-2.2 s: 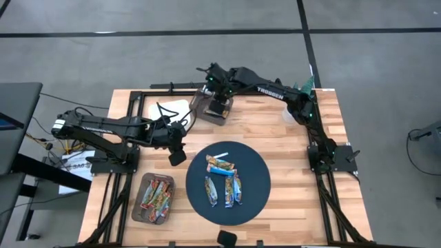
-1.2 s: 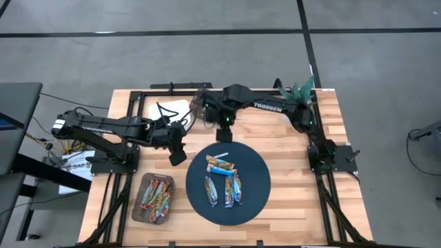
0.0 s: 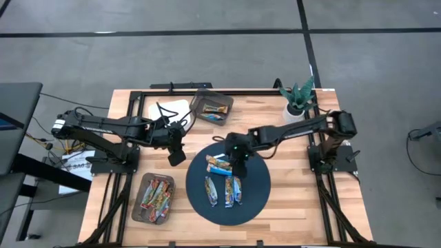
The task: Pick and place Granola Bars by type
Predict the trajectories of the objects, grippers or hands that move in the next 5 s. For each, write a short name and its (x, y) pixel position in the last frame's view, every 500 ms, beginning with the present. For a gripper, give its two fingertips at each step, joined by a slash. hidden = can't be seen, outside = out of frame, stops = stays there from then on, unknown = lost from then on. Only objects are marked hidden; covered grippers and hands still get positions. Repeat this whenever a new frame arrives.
light blue and orange granola bar: (220, 170) (220, 170) (220, 170) (220, 170) (220, 173) (218, 172) (213, 159) (212, 141) (215, 120) (214, 110) (214, 110)
robot's right gripper: (229, 166)/(229, 159) (226, 173)/(226, 166) (227, 174)/(226, 168) (227, 174)/(226, 168) (228, 178)/(227, 172) (224, 174)/(224, 172) (219, 171)/(219, 171) (211, 113)/(211, 113) (219, 101)/(220, 99) (215, 117)/(218, 110) (222, 154)/(222, 145)

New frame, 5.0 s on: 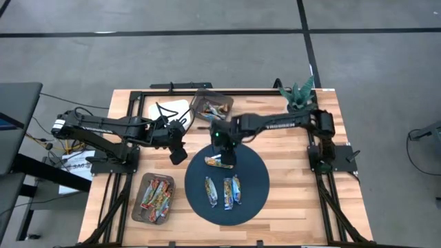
orange granola bar: (219, 163) (219, 163) (219, 163) (218, 164) (216, 146) (213, 111) (214, 109) (215, 107) stops
robot's left gripper: (182, 137)/(185, 143) (182, 137)/(185, 143) (181, 137)/(185, 143) (182, 137)/(185, 143) (182, 137)/(185, 143) (182, 137)/(185, 143) (184, 137)/(187, 143) (191, 147)/(193, 153) (197, 169)/(200, 174) (210, 185)/(215, 188) (203, 190)/(209, 191)
robot's right gripper: (222, 154)/(222, 145) (222, 161)/(222, 152) (222, 168)/(221, 159) (221, 167)/(221, 160) (215, 157)/(216, 155) (215, 107)/(215, 106) (219, 96)/(222, 92) (223, 117)/(225, 108) (246, 151)/(243, 140) (272, 181)/(267, 171) (272, 180)/(267, 168)

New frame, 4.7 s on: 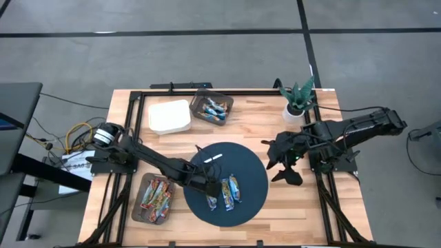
blue granola bar: (210, 195) (212, 195) (214, 196) (213, 195) hidden hidden (175, 115) (173, 116) (171, 120) stops
robot's left gripper: (207, 188)/(212, 190) (205, 193)/(211, 193) (207, 192)/(214, 193) (210, 191)/(212, 191) (210, 173)/(211, 173) (170, 121)/(170, 121) (159, 102)/(161, 102) (163, 101)/(169, 101) (207, 138)/(211, 140) (230, 183)/(234, 183) (224, 188)/(228, 188)
robot's right gripper: (272, 181)/(267, 170) (272, 179)/(266, 168) (272, 179)/(266, 168) (271, 176)/(265, 165) (269, 173)/(264, 162) (266, 172)/(261, 160) stops

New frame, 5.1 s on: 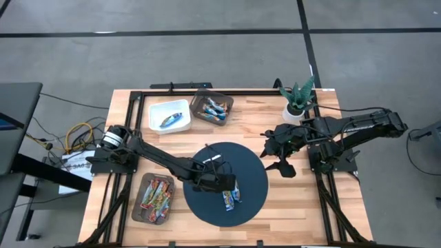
blue granola bar: (234, 188) (234, 188) (234, 188) (234, 188) (234, 188) (233, 189) (231, 188) (222, 180) (205, 153) (207, 144) (208, 142)
robot's left gripper: (222, 188)/(227, 188) (220, 187)/(225, 187) (220, 186)/(225, 185) (233, 170)/(237, 172) (197, 164)/(200, 169) (175, 162)/(177, 168) (165, 163)/(168, 169) (166, 156)/(169, 161) (170, 144)/(175, 148) (183, 133)/(192, 137) (198, 128)/(206, 133)
robot's right gripper: (265, 170)/(260, 158) (264, 169)/(259, 158) (262, 169)/(258, 157) (262, 167)/(260, 156) (243, 182)/(246, 174) (230, 187)/(236, 180) (228, 188)/(231, 184) (220, 180)/(221, 179) (203, 146)/(203, 145) (204, 140)/(205, 139) (205, 138)/(205, 137)

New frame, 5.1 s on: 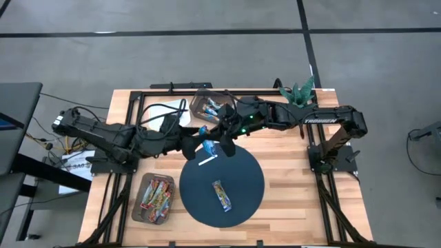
blue granola bar: (208, 141) (208, 141) (207, 140) (188, 118) (172, 99) (174, 112) (172, 111) stops
robot's left gripper: (200, 128)/(208, 134) (205, 129)/(208, 132) (206, 129)/(207, 130) (193, 114)/(194, 115) (166, 91)/(168, 91) (161, 91)/(169, 93) (171, 103)/(177, 105) (192, 144)/(194, 149) (189, 176)/(189, 181) stops
robot's right gripper: (205, 137)/(205, 136) (205, 138)/(205, 137) (206, 139)/(206, 137) (221, 136)/(224, 126) (233, 126)/(237, 115) (235, 127)/(239, 116) (238, 131)/(242, 120) (236, 167)/(241, 157) (225, 190)/(230, 181) (219, 194)/(224, 184) (218, 192)/(224, 184)

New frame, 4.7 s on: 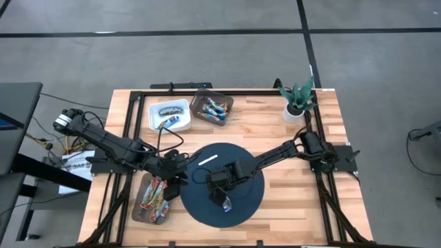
blue granola bar: (223, 196) (223, 197) (221, 194) (213, 174) (209, 163) (208, 157) (208, 156) (206, 152) hidden (165, 115) (165, 121)
robot's left gripper: (188, 178)/(188, 184) (188, 178)/(188, 183) (189, 175)/(189, 180) (196, 156)/(199, 159) (206, 136)/(208, 139) (207, 139)/(210, 141) (208, 138)/(209, 139) (204, 133)/(205, 133) (182, 109)/(183, 110) (167, 93)/(169, 94) (169, 96)/(176, 100)
robot's right gripper: (218, 193)/(224, 184) (221, 195)/(224, 189) (221, 191)/(222, 189) (211, 162)/(212, 161) (207, 149)/(208, 147) (206, 146)/(207, 144) (206, 145)/(207, 143) (209, 146)/(211, 142) (218, 143)/(223, 134) (225, 141)/(230, 133) (227, 142)/(231, 133)

